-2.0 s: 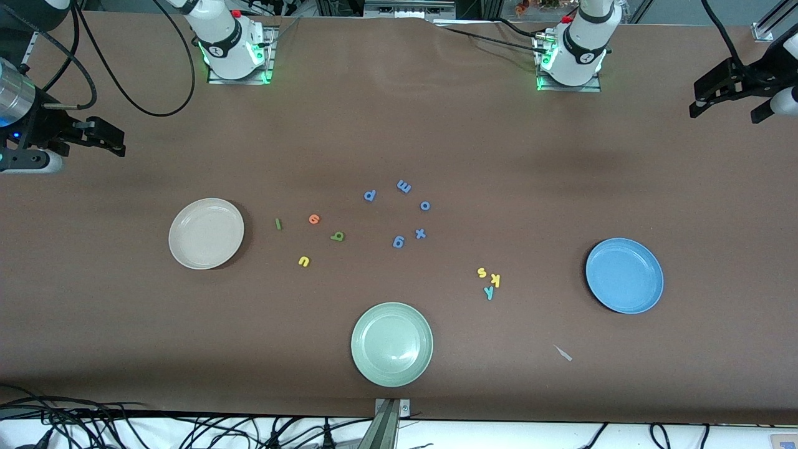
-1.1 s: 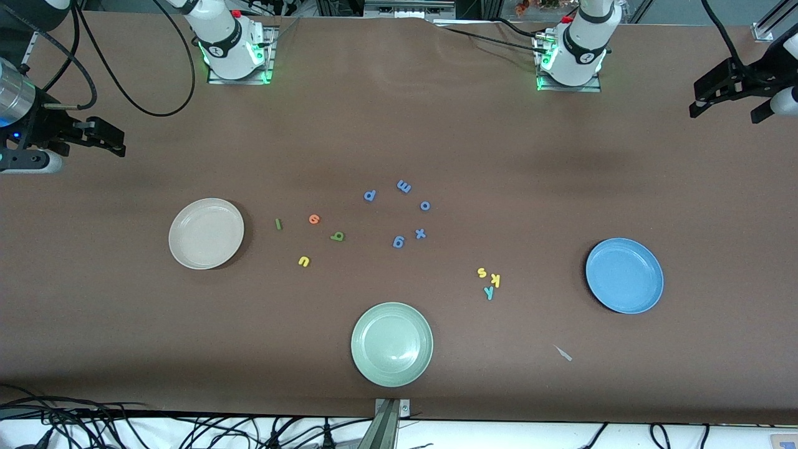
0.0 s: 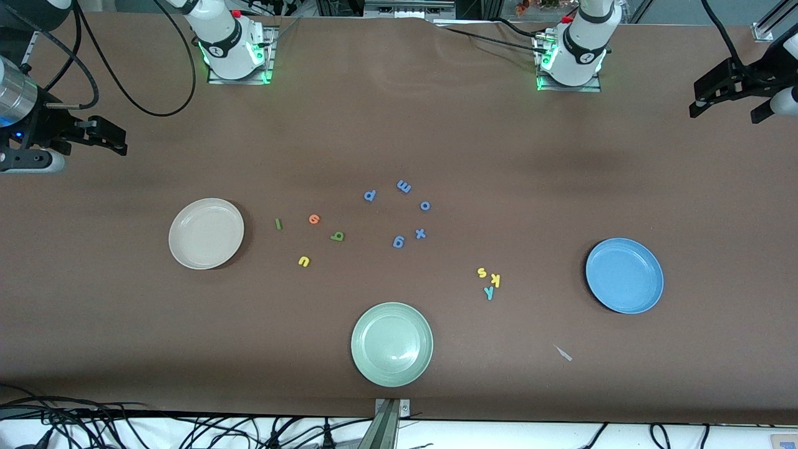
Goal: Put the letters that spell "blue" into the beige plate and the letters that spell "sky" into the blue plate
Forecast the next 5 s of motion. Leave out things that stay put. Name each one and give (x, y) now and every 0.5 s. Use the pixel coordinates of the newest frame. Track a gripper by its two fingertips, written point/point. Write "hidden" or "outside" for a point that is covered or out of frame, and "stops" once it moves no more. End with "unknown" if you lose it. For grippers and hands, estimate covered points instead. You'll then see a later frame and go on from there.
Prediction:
robot's left gripper: (693, 112)/(750, 118) (692, 112)/(749, 118) (687, 112)/(744, 118) (687, 115)/(743, 121) (681, 128)/(736, 134) (659, 144)/(713, 153) (625, 166)/(674, 177) (643, 161)/(693, 169) (603, 188)/(648, 198) (523, 234)/(558, 245) (515, 250)/(548, 261)
robot's right gripper: (72, 151)/(123, 151) (73, 151)/(123, 151) (73, 150)/(123, 151) (73, 150)/(123, 151) (73, 150)/(123, 151) (73, 151)/(124, 151) (73, 151)/(124, 151) (74, 151)/(124, 151) (74, 151)/(125, 151) (78, 153)/(128, 153) (130, 173)/(176, 168)

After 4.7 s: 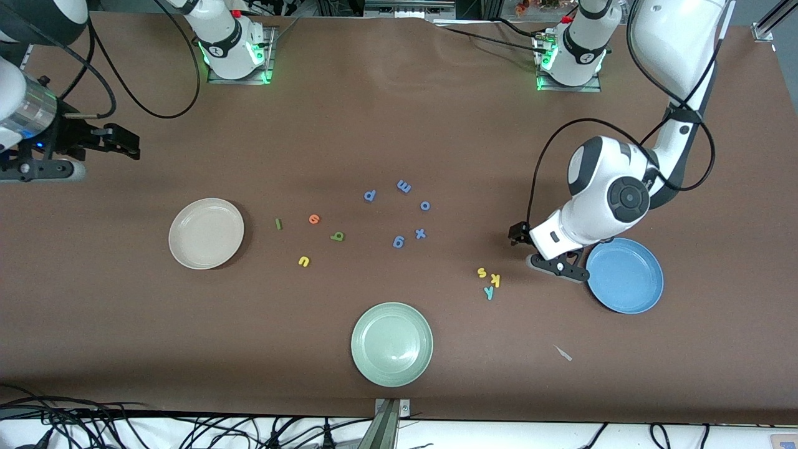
robot's left gripper: (514, 241)/(548, 252) (503, 252)/(535, 263) (490, 267)/(522, 278) (483, 277)/(515, 288) (488, 281)/(512, 289) (490, 282)/(508, 288) (488, 281)/(505, 286) (487, 281)/(503, 286) (493, 284)/(502, 287) (494, 287)/(502, 290) (525, 291)/(534, 294)
robot's right gripper: (87, 156)/(136, 156) (158, 185)/(202, 178) (230, 220)/(268, 213) (251, 222)/(284, 215) (256, 216)/(287, 208) (257, 219)/(286, 211) (262, 225)/(287, 219) (270, 226)/(283, 223) (275, 227)/(278, 226) (262, 230)/(266, 229) (215, 238)/(219, 237)

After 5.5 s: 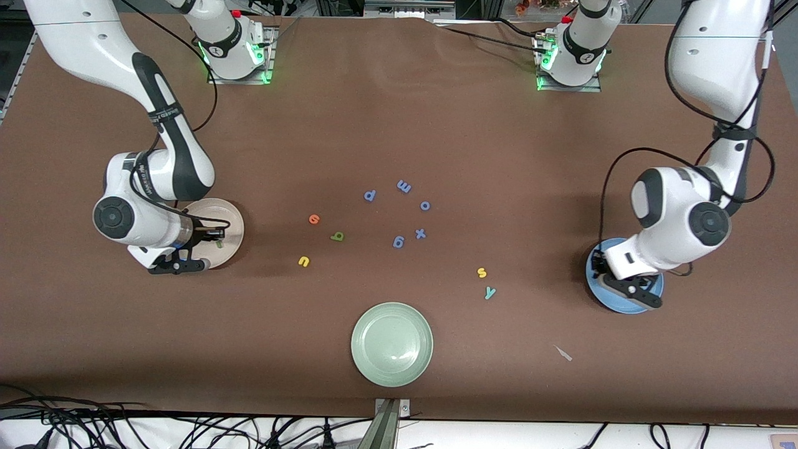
yellow letter s: (481, 272) (481, 272) (481, 272) (481, 272) (481, 272) (481, 272) (481, 272) (481, 274) (482, 276) (535, 280) (616, 284)
robot's left gripper: (596, 275)/(604, 280) (622, 271)/(631, 275) (574, 268)/(601, 281) (483, 255)/(509, 263) (464, 255)/(489, 262) (466, 262)/(488, 267) (472, 267)/(484, 270) (472, 269)/(487, 273) (477, 271)/(485, 273) (509, 283)/(517, 285) (613, 281)/(621, 285)
robot's right gripper: (209, 239)/(219, 238) (235, 238)/(267, 245) (277, 244)/(306, 258) (291, 249)/(319, 264) (293, 252)/(315, 263) (297, 257)/(308, 263) (299, 260)/(306, 264) (274, 251)/(283, 253) (221, 234)/(231, 234) (204, 231)/(224, 229) (245, 222)/(279, 225)

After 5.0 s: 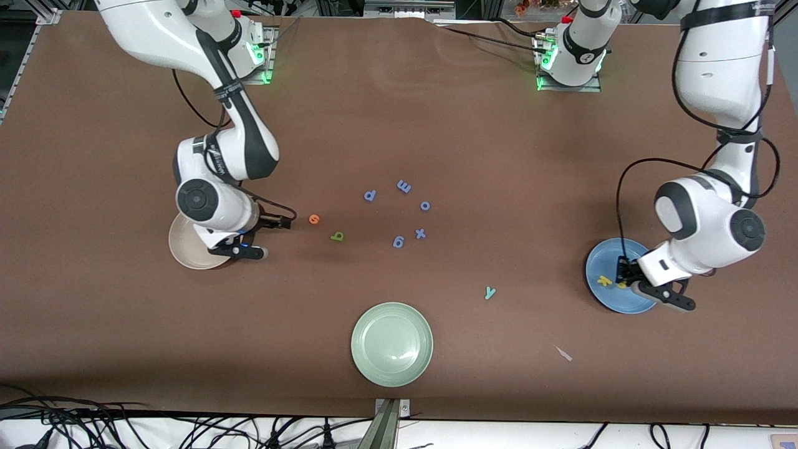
robot's left gripper: (617, 280)/(625, 283) (618, 272)/(641, 283) (526, 271)/(552, 279) (486, 275)/(511, 283) (481, 285)/(506, 294) (487, 289)/(504, 295) (490, 290)/(501, 294) (490, 291)/(500, 294) (493, 295)/(502, 298) (540, 298)/(550, 303) (627, 279)/(637, 284)
robot's right gripper: (249, 221)/(282, 225) (287, 217)/(317, 226) (297, 212)/(326, 221) (298, 213)/(325, 221) (303, 215)/(321, 221) (306, 217)/(319, 221) (309, 220)/(317, 223) (302, 223)/(311, 225) (246, 223)/(256, 223) (214, 224)/(225, 223) (220, 230)/(254, 232)

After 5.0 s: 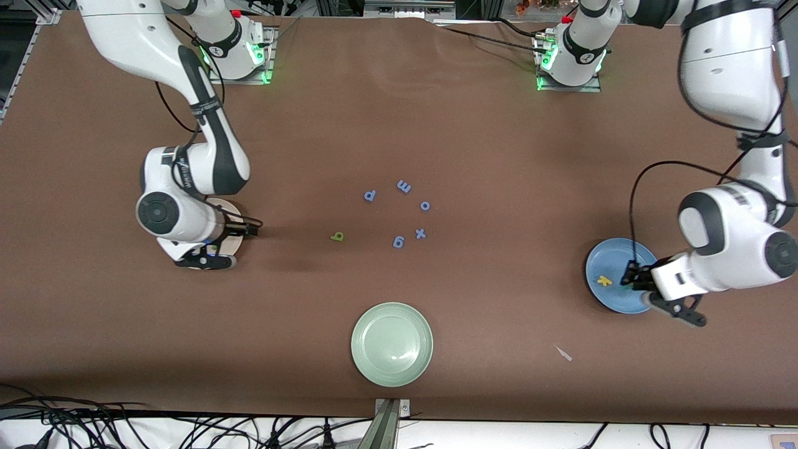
green letter b: (338, 236) (338, 236) (338, 236) (338, 236) (338, 236) (338, 236) (338, 236) hidden hidden hidden (207, 243)
robot's left gripper: (622, 282)/(632, 286) (629, 257)/(654, 268) (621, 239)/(654, 252) (644, 195)/(683, 212) (632, 156)/(680, 162) (672, 136)/(723, 135) (641, 146)/(689, 142) (628, 159)/(675, 153) (645, 162)/(692, 153) (645, 162)/(691, 153) (657, 163)/(703, 153)
robot's right gripper: (217, 231)/(249, 232) (270, 220)/(301, 229) (303, 225)/(333, 234) (318, 229)/(348, 236) (322, 232)/(350, 238) (328, 234)/(345, 238) (331, 236)/(343, 239) (332, 237)/(343, 240) (316, 236)/(328, 238) (251, 235)/(264, 236) (199, 235)/(214, 235)

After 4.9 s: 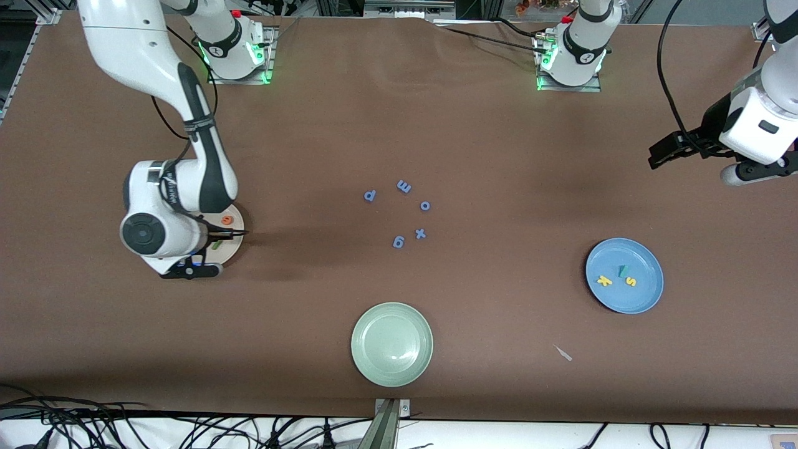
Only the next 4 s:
robot's right gripper: (208, 235)/(221, 235) (187, 237)/(219, 236) (180, 219)/(219, 216) (148, 185)/(190, 181) (103, 152)/(149, 148) (66, 142)/(116, 141) (52, 145)/(103, 146) (51, 152)/(101, 153) (53, 157)/(103, 158)

